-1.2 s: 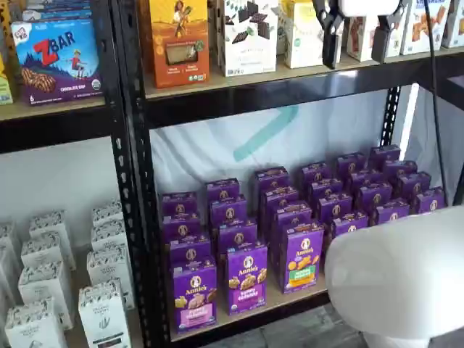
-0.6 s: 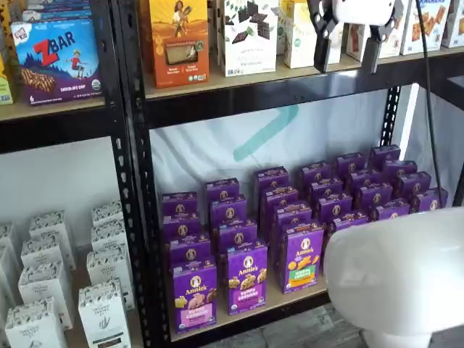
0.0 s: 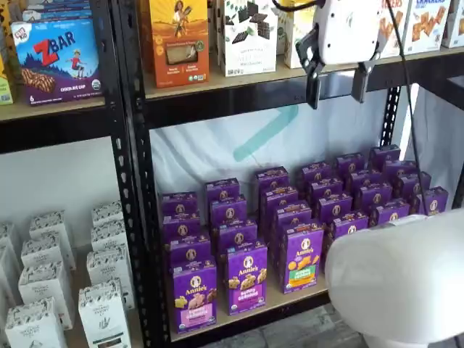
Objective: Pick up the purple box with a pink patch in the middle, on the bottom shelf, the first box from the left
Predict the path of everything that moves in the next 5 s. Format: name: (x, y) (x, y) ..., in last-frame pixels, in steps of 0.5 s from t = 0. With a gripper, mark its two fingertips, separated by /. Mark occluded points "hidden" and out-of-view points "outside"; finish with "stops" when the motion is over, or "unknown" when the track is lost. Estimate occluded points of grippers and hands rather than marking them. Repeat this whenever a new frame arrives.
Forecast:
white gripper with black fingers: (314, 108)/(360, 102) (301, 137)/(345, 131) (290, 165)/(330, 159) (280, 191)/(319, 186) (272, 212)/(309, 207) (263, 229)/(301, 223) (258, 243)/(294, 237) (251, 258)/(286, 251) (244, 266)/(280, 260) (235, 272)/(271, 266) (225, 274)/(260, 268)

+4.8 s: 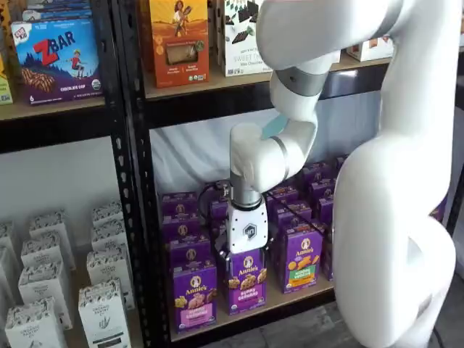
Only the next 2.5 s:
white gripper with black fingers: (229, 274)/(264, 268) (219, 274)/(253, 268) (208, 274)/(242, 269) (201, 272)/(234, 267) (201, 264)/(233, 258) (198, 259)/(229, 253)

